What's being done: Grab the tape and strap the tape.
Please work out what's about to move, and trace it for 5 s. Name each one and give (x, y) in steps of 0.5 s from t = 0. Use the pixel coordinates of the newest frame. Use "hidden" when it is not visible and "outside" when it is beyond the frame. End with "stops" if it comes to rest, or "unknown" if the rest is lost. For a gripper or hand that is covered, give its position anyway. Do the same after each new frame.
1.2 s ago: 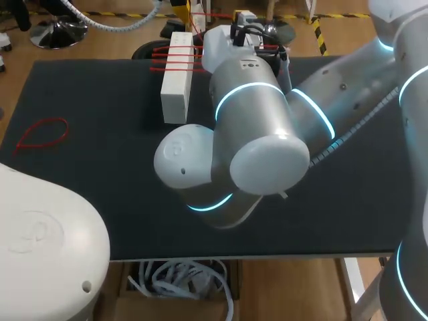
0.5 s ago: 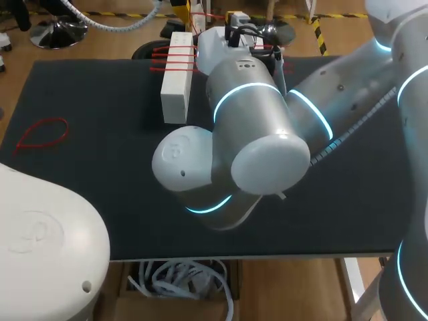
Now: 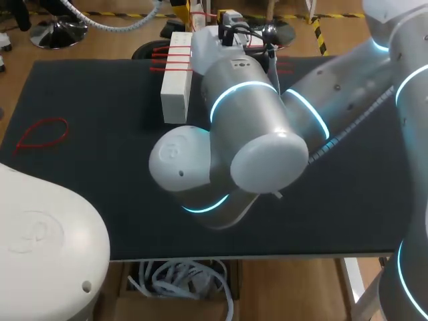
robot's right gripper: (224, 17) (216, 16) (218, 19) (214, 22) (217, 11) (210, 6) (207, 12) (205, 12) (211, 11) (225, 14) (250, 14)

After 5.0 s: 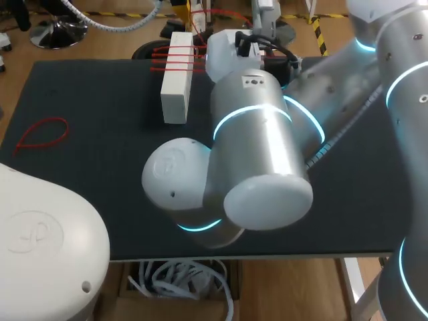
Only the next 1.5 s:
red zip tie: (221, 28) (198, 48) (147, 92) (114, 116)
robot's left gripper: (187, 12) (170, 24) (116, 76) (68, 113)
robot's right gripper: (250, 14) (258, 7) stops

